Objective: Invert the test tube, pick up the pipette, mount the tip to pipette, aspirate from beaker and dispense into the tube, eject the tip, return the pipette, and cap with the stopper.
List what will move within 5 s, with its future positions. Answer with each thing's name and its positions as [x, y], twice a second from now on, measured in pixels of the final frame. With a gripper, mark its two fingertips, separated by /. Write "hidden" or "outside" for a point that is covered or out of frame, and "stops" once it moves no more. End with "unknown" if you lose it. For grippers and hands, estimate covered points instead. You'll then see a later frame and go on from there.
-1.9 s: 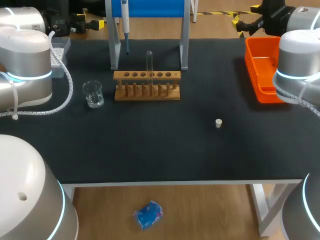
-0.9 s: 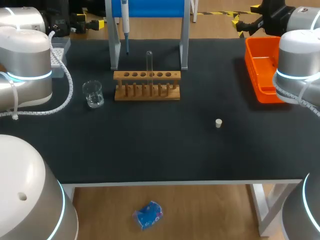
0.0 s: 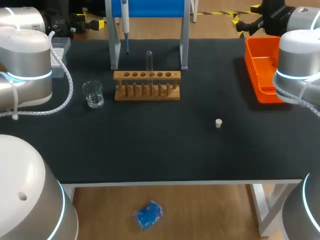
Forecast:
robot's left gripper: [86, 17]/[102, 22] [86, 17]/[102, 22] [86, 17]/[102, 22] [105, 28]/[117, 41] [98, 31]/[110, 44] [107, 43]/[114, 60] stops
robot's right gripper: [232, 22]/[248, 9] [218, 30]/[228, 16] [214, 45]/[222, 27] [214, 45]/[222, 27] [214, 45]/[222, 27] [215, 45]/[222, 27] [206, 53]/[212, 34] [177, 68]/[176, 47] [174, 67]/[173, 47] [164, 72]/[163, 54] [153, 66]/[150, 51]

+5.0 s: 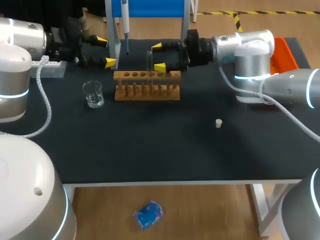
clear glass test tube: [150, 71] [150, 71] [150, 71] [150, 70] [151, 66] [150, 61] [151, 55] [153, 52] [156, 51] [156, 53] [156, 56]
robot's right gripper: [153, 66]/[150, 51] [145, 71]/[142, 55] [143, 66]/[142, 58] [143, 63]/[143, 60] [144, 59]/[144, 56] [144, 51]/[143, 47] [144, 44]/[144, 41] [146, 34]/[146, 31] [148, 37]/[148, 34] [149, 37]/[149, 36] [149, 34]/[150, 36]

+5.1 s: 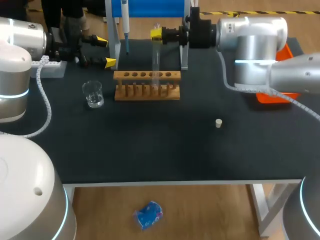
robot's left gripper: [108, 44]/[115, 60] [108, 44]/[115, 60] [111, 37]/[117, 56] [108, 40]/[116, 64] [114, 41]/[122, 69] [115, 43]/[120, 71] [128, 48]/[130, 74] [142, 45]/[142, 70] [157, 51]/[156, 72] [159, 52]/[158, 72] [165, 52]/[163, 72]

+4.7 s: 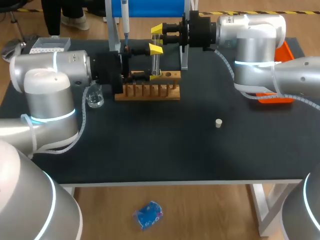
robot's left gripper: [163, 53]/[161, 72] [165, 51]/[163, 71] [164, 58]/[163, 66] stops
robot's right gripper: [149, 31]/[150, 36] [149, 31]/[150, 36] [149, 31]/[150, 36] [149, 31]/[150, 36] [149, 27]/[150, 40] [156, 21]/[157, 38] [171, 25]/[173, 37] [174, 33]/[176, 38] [180, 45]/[183, 38] [180, 54]/[180, 41] [179, 67]/[179, 49]

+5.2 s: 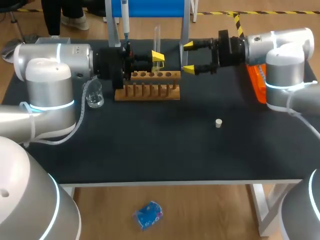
clear glass test tube: [157, 50] [157, 52] [158, 46] [156, 46] [154, 47] [151, 50] [149, 53] [148, 53] [149, 53] [151, 53] [153, 53]
robot's left gripper: [164, 60]/[164, 64] [164, 61]/[164, 66] [165, 45]/[165, 52] [163, 44]/[163, 51] [160, 36]/[161, 43] [161, 38]/[162, 44] [157, 36]/[157, 42] [158, 35]/[159, 40] [159, 33]/[161, 38] [163, 33]/[165, 37] [162, 34]/[164, 38]

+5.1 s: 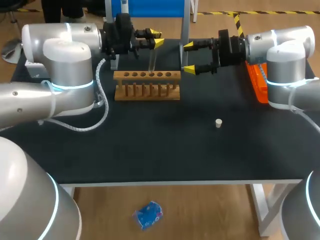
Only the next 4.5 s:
clear glass test tube: [154, 53] [152, 52] [151, 52] [151, 51] [151, 50] [151, 51] [151, 53] [152, 55] [152, 58] [152, 59]
robot's left gripper: [162, 35]/[163, 39] [161, 35]/[162, 40] [156, 33]/[157, 37] [158, 32]/[159, 35] [159, 33]/[160, 36] [157, 32]/[159, 36] [157, 32]/[158, 36] [157, 35]/[158, 39] [158, 39]/[159, 43] [159, 41]/[160, 45]

